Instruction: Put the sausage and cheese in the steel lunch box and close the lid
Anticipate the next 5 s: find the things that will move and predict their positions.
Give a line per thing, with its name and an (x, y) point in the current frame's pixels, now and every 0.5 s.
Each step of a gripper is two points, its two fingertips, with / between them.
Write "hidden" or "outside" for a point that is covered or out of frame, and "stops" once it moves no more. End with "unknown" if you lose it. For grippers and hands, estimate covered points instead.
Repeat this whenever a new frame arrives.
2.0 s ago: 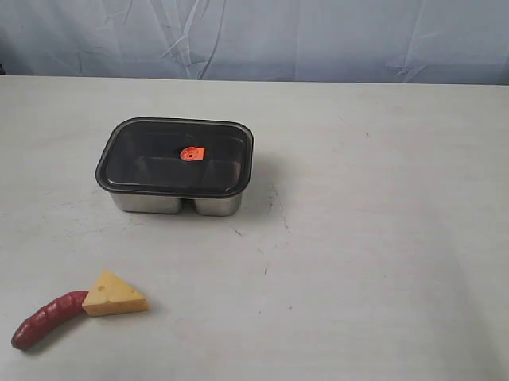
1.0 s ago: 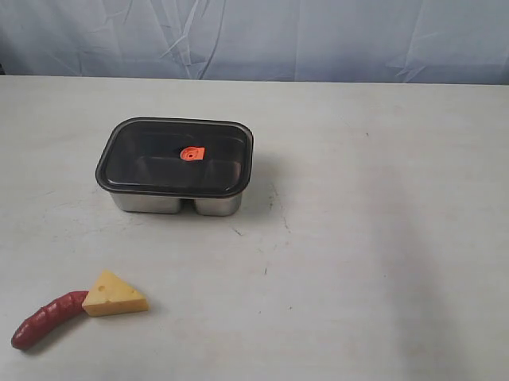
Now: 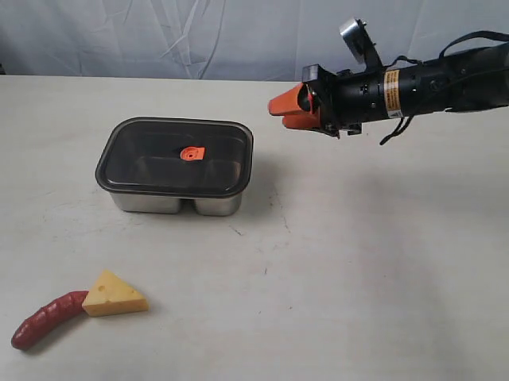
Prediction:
dark lid with orange seal and valve: (176, 157) (176, 157) (176, 157) (176, 156) (166, 158) (154, 161) (155, 165) (156, 167) stops
two-compartment steel lunch box: (176, 168) (176, 168) (176, 168) (176, 167) (166, 170) (155, 173) (156, 176) (156, 178) (156, 178) (155, 178) (152, 179)
robot's right gripper: (269, 105)/(286, 119) (250, 118)/(269, 135) (250, 123)/(269, 140) (231, 118)/(252, 134) (225, 117)/(243, 135) (217, 122)/(234, 140) (222, 145)/(241, 158) (226, 141)/(246, 154) (223, 136)/(243, 150) (220, 142)/(239, 155) (210, 150)/(231, 161)

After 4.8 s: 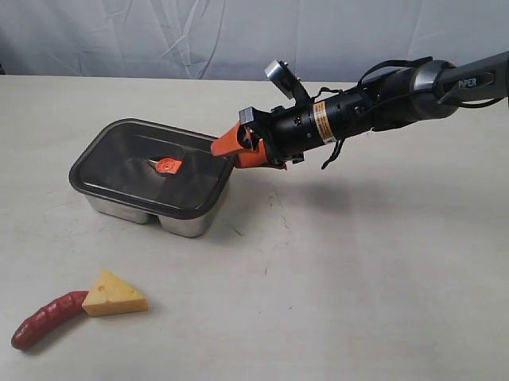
dark lid with orange seal and valve: (154, 167) (150, 167) (138, 164) (136, 162) (139, 153) (149, 143) (197, 119) (253, 112) (291, 146) (309, 161) (309, 161)
two-compartment steel lunch box: (154, 179) (150, 179) (140, 181) stops
robot's right gripper: (212, 149)/(233, 160) (210, 147)/(231, 159) (216, 150)/(219, 151) (213, 142)/(215, 144) (207, 135)/(209, 136) (207, 104)/(209, 106) (222, 61)/(223, 63) (271, 17)/(271, 17) (301, 55)/(301, 55) outside outside

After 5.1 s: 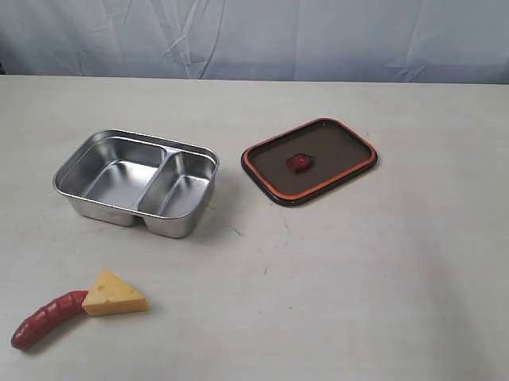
red sausage: (49, 317) (49, 317) (49, 317) (49, 317) (49, 317) (49, 317) (49, 317) (32, 326) (75, 170) (113, 136) (118, 157)
robot's left gripper: outside outside outside (12, 222)/(45, 237) (29, 286)/(54, 316) (38, 303)/(60, 334) (43, 318)/(59, 339) (19, 332)/(34, 350) (62, 169)/(83, 185) (106, 137)/(125, 149) (111, 157)/(131, 170)
robot's right gripper: outside (482, 244)/(482, 244) (482, 240)/(482, 240) (482, 238)/(482, 238) stops

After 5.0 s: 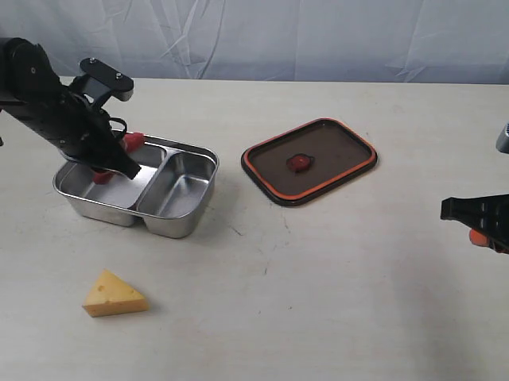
red sausage: (118, 157) (118, 170) stops
yellow cheese wedge: (113, 296) (113, 296) (113, 296) (113, 296) (113, 296) (113, 296) (115, 297) (139, 249) (178, 153) (189, 153) (194, 168)
robot's left gripper: (111, 157)/(131, 170) (94, 171)/(124, 190) (109, 266)/(132, 281) (158, 268)/(147, 311) (130, 247)/(103, 305) (134, 269)/(110, 327) (134, 291)/(120, 321) (152, 269)/(140, 301) (193, 112)/(202, 143) (197, 149)/(209, 173) (199, 156)/(211, 179)

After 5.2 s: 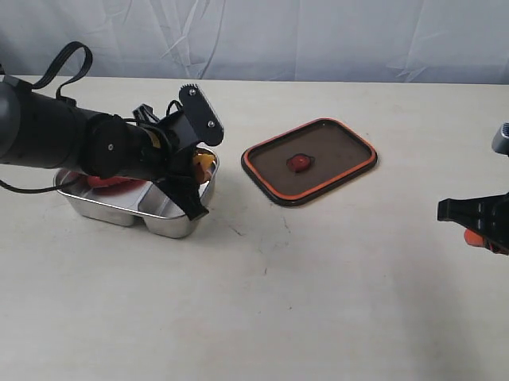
dark lid with orange seal and valve: (309, 161) (309, 161) (309, 161) (309, 161) (309, 161) (311, 161) (314, 158) (315, 152) (317, 145) (306, 136) (281, 121)
yellow cheese wedge: (194, 167) (192, 181) (191, 190) stops
robot's left gripper: (198, 156)/(211, 179) (195, 148)/(214, 179) (190, 127)/(191, 127) (157, 174)/(157, 174) (154, 171)/(155, 171) (154, 171)/(155, 171) (155, 171)/(155, 171) (155, 163)/(182, 174) (114, 134)/(151, 135) (94, 120)/(125, 114) (137, 127)/(158, 115)
robot's right gripper: (473, 237)/(473, 237) (473, 230)/(473, 230) (453, 94)/(461, 95) (387, 116)/(413, 119) (351, 147)/(374, 146) (362, 153)/(386, 151) (374, 153)/(376, 153) (381, 127)/(383, 127) (376, 121)/(378, 120) (365, 110)/(367, 109) (342, 80)/(344, 79)

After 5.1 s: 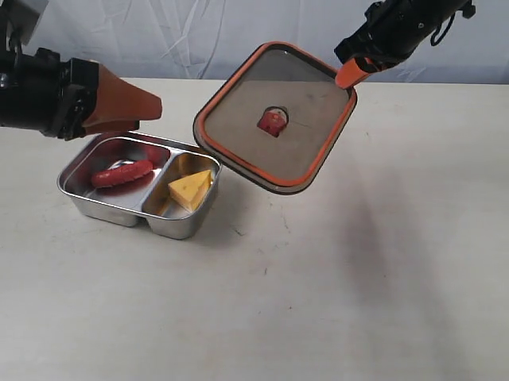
dark lid with orange seal and valve: (275, 117) (254, 110) (239, 112) (220, 112) (206, 104) (204, 92) (171, 78) (152, 52) (144, 26) (151, 18) (161, 13)
robot's left gripper: (141, 122)/(161, 109) (152, 106)/(168, 91) (158, 98)/(172, 81) (158, 103)/(172, 87) (158, 102)/(163, 97) (152, 94)/(158, 93) (106, 69)/(114, 75) (99, 41)/(106, 54) (103, 15)/(110, 31) outside/(111, 11) outside/(135, 2)
robot's right gripper: (341, 83)/(343, 82) (324, 80)/(326, 79) (304, 81)/(306, 80) (291, 76)/(293, 76) (287, 75)/(288, 75) (280, 49)/(301, 47) (310, 34)/(339, 44) outside/(288, 21) outside outside outside

